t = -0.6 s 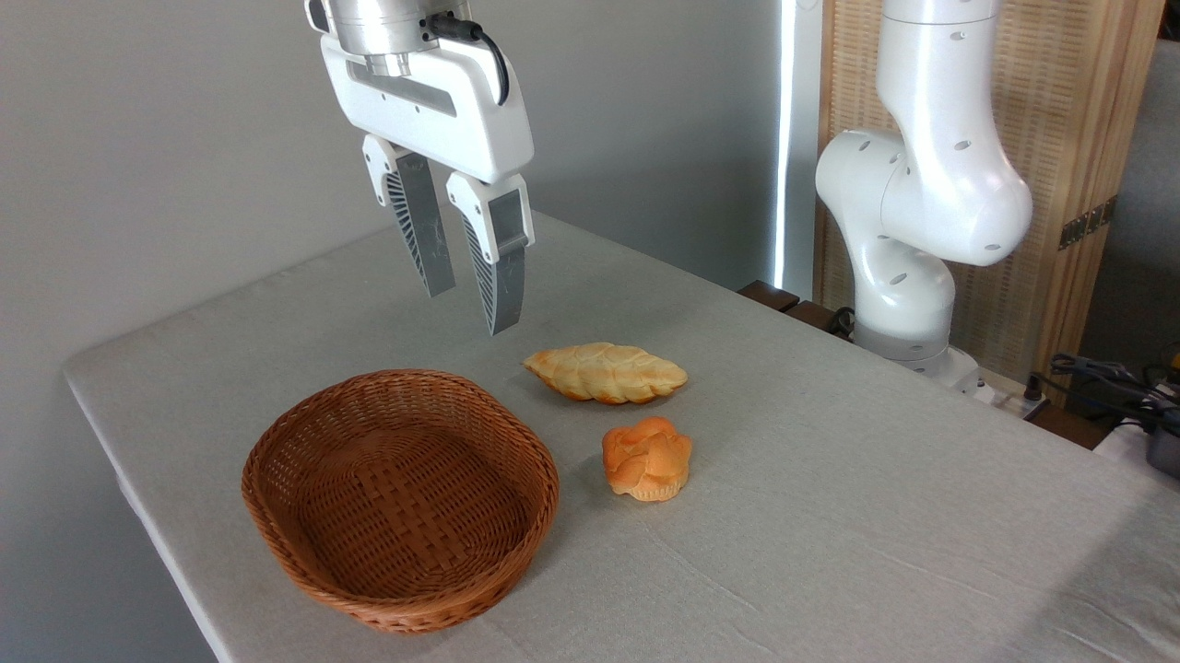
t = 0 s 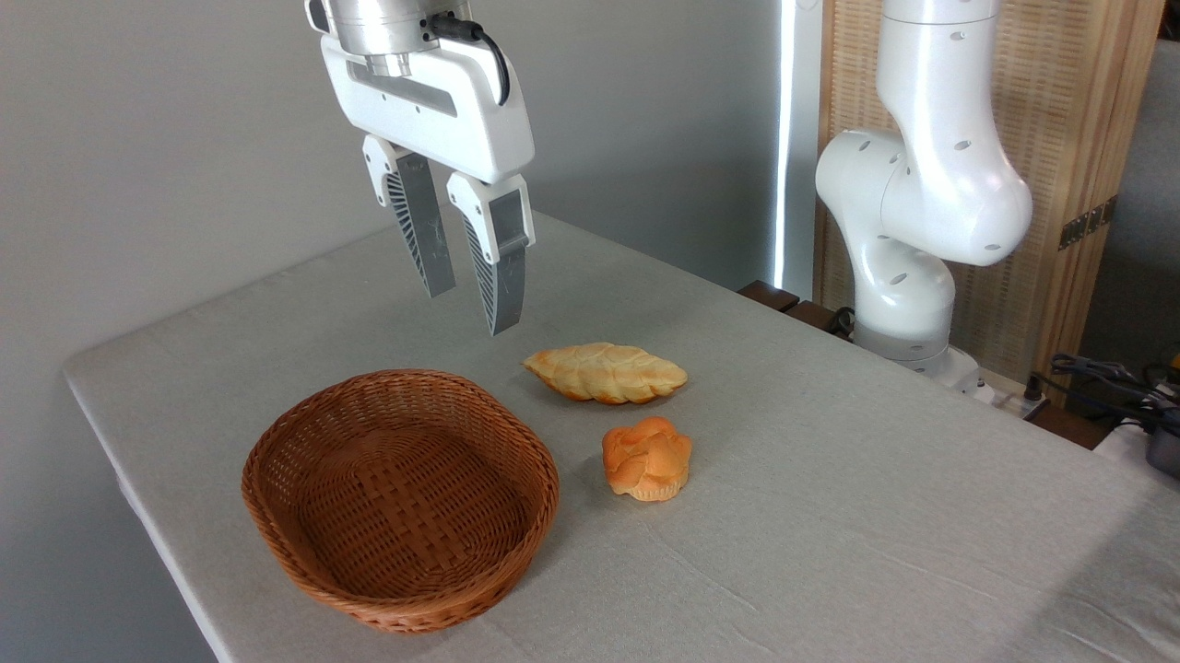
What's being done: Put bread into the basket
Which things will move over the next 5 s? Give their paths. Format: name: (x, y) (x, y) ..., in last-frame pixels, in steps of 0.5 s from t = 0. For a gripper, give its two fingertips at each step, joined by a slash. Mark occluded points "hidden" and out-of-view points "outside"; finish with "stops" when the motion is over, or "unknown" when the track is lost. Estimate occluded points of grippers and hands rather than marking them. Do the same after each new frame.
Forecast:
long pale braided bread: (607, 372) (607, 372) (607, 372) (607, 372) (603, 374) (601, 375) (601, 376) (594, 379) (592, 382) (556, 345) (512, 297)
white gripper with gray fingers: (441, 291)/(503, 328) (510, 279)/(544, 324) (580, 268)/(584, 321) (614, 306)/(601, 365) (620, 336)/(603, 389) (615, 345)/(597, 397) (613, 352)/(596, 407) (600, 357)/(590, 406) (597, 371)/(593, 401) (564, 336)/(563, 358) (523, 289)/(524, 306)

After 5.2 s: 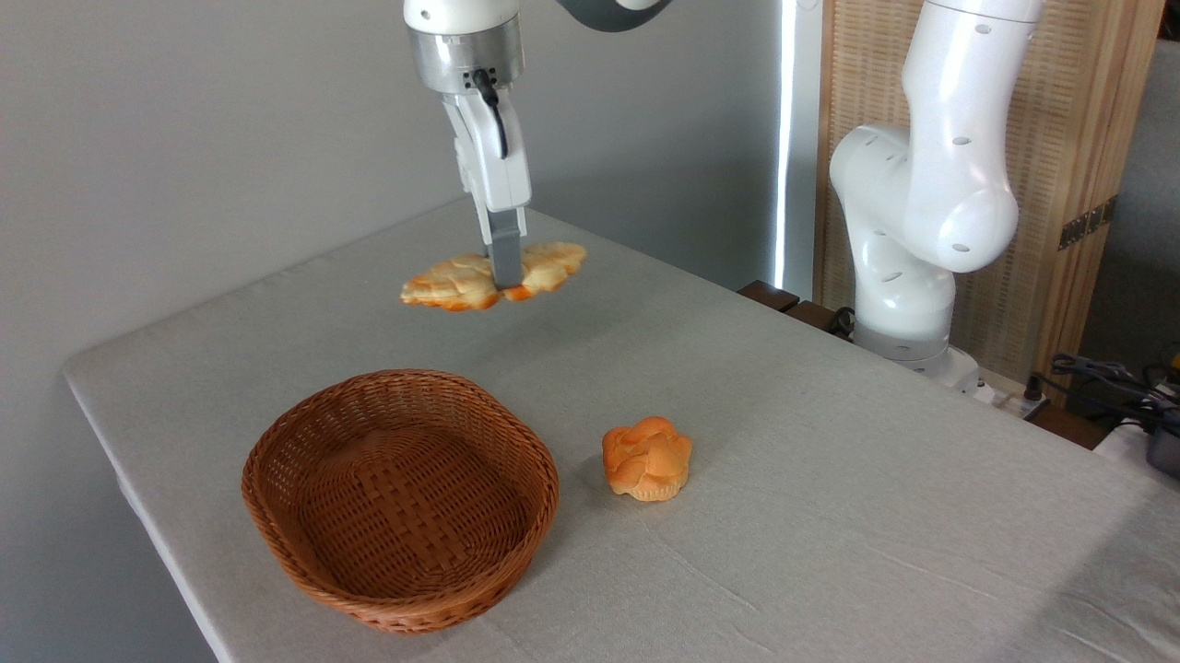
long pale braided bread: (494, 278) (408, 305) (321, 331) (330, 368) (339, 405) (347, 435) stops
white gripper with gray fingers: (507, 271)/(509, 285) (415, 292)/(429, 314) (323, 313)/(348, 343) (354, 304)/(386, 341) (385, 295)/(424, 339) (420, 289)/(468, 339) (427, 282)/(477, 330) (433, 278)/(487, 324) (436, 281)/(491, 325) (437, 288)/(493, 330) (436, 293)/(493, 333)

